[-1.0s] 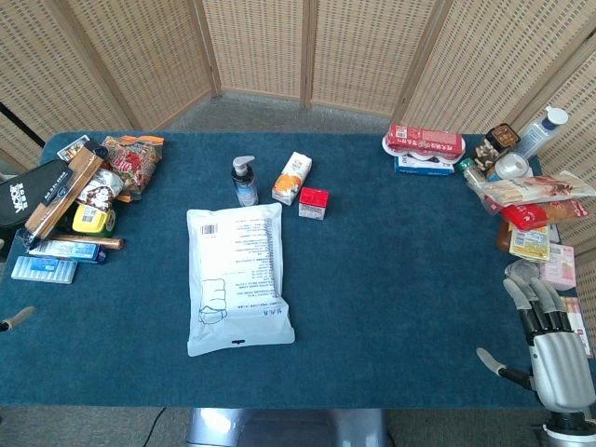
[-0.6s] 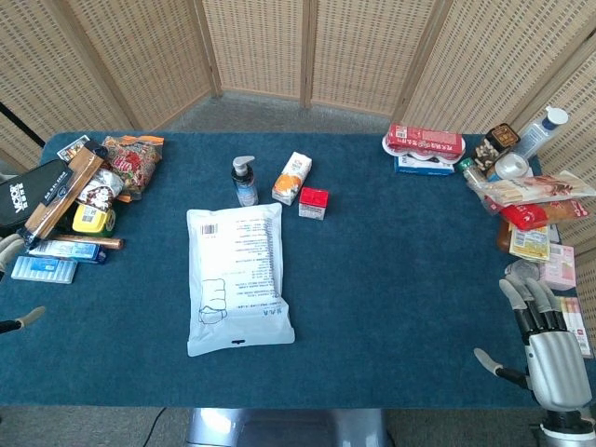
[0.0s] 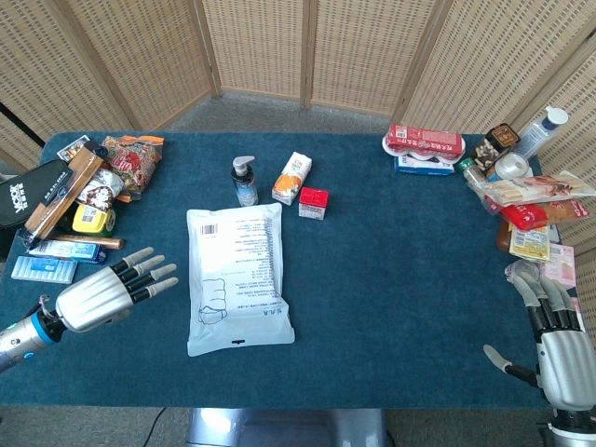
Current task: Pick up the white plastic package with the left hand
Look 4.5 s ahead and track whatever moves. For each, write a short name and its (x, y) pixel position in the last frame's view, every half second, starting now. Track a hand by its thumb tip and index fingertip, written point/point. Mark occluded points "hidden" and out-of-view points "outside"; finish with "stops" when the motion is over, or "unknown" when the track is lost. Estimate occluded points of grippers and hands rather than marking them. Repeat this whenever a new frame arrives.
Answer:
white plastic package: (238, 278) (238, 278) (238, 278) (238, 278) (237, 278) (231, 284) (229, 284) (210, 268) (194, 249) (175, 213)
left hand: (128, 314)/(152, 250) (175, 306)/(199, 268) (199, 312)/(225, 283) (220, 317)/(245, 292) (234, 319)/(255, 302) (231, 314)/(238, 306) (210, 305)/(223, 306) (163, 272)/(174, 280) (112, 244)/(125, 256) (71, 216)/(83, 227)
right hand: (485, 346)/(514, 277) (483, 346)/(510, 277) (487, 345)/(517, 277) (494, 344)/(527, 275) (500, 344)/(539, 275) (503, 344)/(544, 275) (495, 345)/(530, 277) (487, 348)/(521, 280) stops

